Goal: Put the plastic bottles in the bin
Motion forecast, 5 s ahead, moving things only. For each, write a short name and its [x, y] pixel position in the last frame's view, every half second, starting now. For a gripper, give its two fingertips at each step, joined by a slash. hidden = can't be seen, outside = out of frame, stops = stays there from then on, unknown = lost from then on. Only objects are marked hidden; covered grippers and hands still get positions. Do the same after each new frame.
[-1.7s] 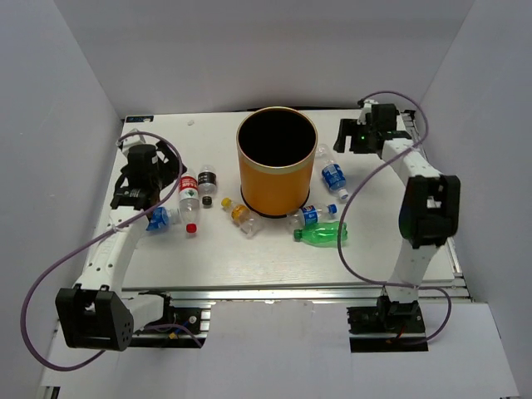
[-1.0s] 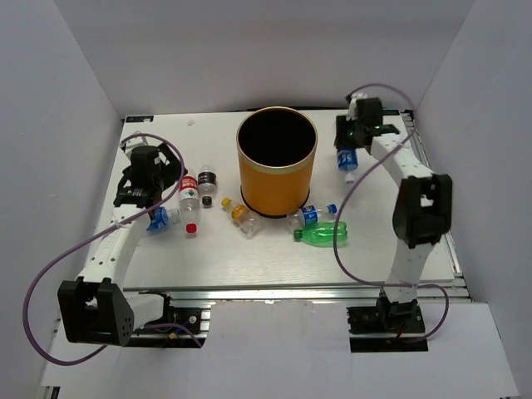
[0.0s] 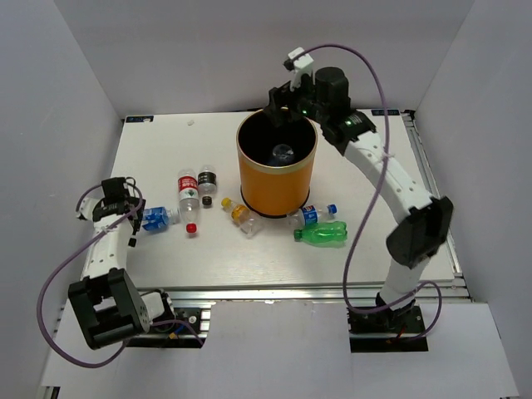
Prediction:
blue-label water bottle with white cap: [282, 155] [287, 151] [287, 159] [288, 165] [294, 157] hidden hidden hidden hidden hidden hidden
blue-label water bottle with white cap: [154, 219] [153, 214] [170, 160] [254, 117] [276, 134] [264, 145] [261, 147] [261, 147] [262, 148] [269, 161] [271, 165]
green plastic bottle: [322, 234] [322, 234] [322, 234] [322, 234] [322, 234] [322, 234] [314, 229] [291, 191] [285, 146] hidden hidden
red-label bottle with red cap: [189, 199] [189, 199] [189, 199] [189, 199] [189, 199] [189, 199] [189, 199] [189, 199] [189, 199] [185, 198] [182, 137]
robot's left gripper: [132, 237]/[138, 211] [133, 230]/[137, 208] [138, 185]/[142, 170] [253, 79]/[269, 79] [276, 98]/[297, 107] [259, 94]/[288, 102] [177, 159]/[203, 148] [162, 189]/[184, 172] [172, 201]/[193, 186] [182, 204]/[192, 196] [170, 158]/[179, 151]
robot's right gripper: [264, 108]/[287, 93] [315, 127]/[345, 114] [337, 148]/[368, 144] [344, 191]/[372, 190] [318, 215]/[338, 201] [318, 231]/[333, 212] [315, 250]/[325, 235] [282, 223]/[290, 202] [264, 116]/[291, 98] [308, 147]/[337, 133] [319, 201]/[341, 183]

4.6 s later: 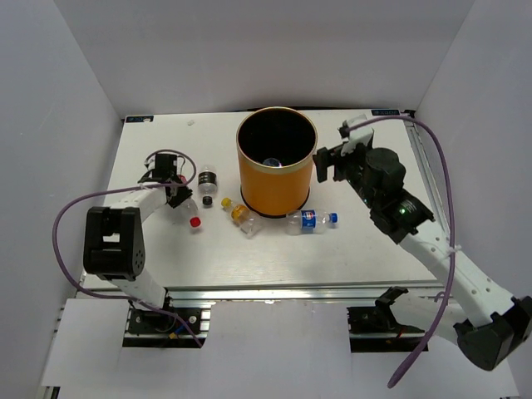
red-label bottle with red cap: [184, 197] [182, 120] [243, 130] [271, 142] [270, 142] [269, 143] stops
small blue-label bottle with blue cap: [311, 221] [312, 227] [311, 225] [312, 224] [293, 225] [281, 133] [287, 144] stops
orange-label bottle with yellow cap: [242, 217] [242, 217] [242, 217] [242, 217] [242, 217] [242, 217] [242, 217] [242, 217] [249, 188] [258, 149] [279, 117]
robot's left gripper: [183, 200]/[187, 197] [173, 132]/[183, 126] [257, 81]/[271, 81] [258, 88]/[286, 91] [176, 138]/[202, 126] [173, 187]/[196, 172] [169, 192]/[192, 176] [160, 199]/[181, 181] [159, 202]/[180, 184] [164, 195]/[185, 178] [186, 186]/[208, 176]
robot's right gripper: [314, 155]/[343, 143] [315, 209]/[333, 189] [313, 234]/[320, 209] [311, 236]/[317, 214] [299, 237]/[302, 220] [280, 151]/[294, 132] [276, 134]/[300, 113] [238, 221]/[246, 193] [242, 231]/[251, 208] [239, 217]/[246, 197] [276, 124]/[295, 109]

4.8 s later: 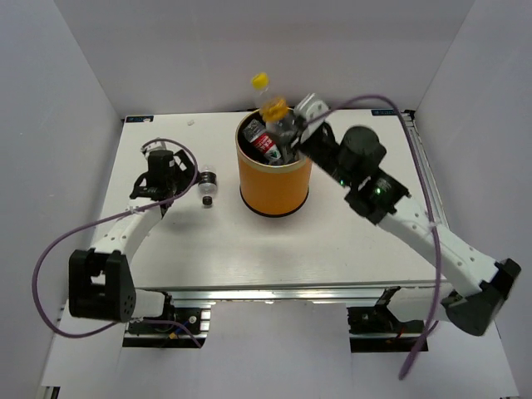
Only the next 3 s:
orange-label bottle with yellow cap: [274, 110] [289, 132] [296, 141] stops
small black-label bottle with black cap: [207, 185] [207, 185] [203, 176] [235, 92] [280, 104] [290, 123] [278, 126]
robot's left gripper: [177, 186]/[199, 173] [194, 184]/[215, 175] [205, 173]/[205, 173] [214, 80]/[221, 79] [274, 105]/[297, 110] [241, 86]/[272, 86] [157, 178]/[179, 163]
robot's right gripper: [266, 131]/[285, 112] [275, 139]/[297, 118] [314, 158]/[343, 140] [354, 172]/[386, 171] [362, 175]/[394, 175] [367, 181]/[399, 184] [363, 184]/[392, 189]

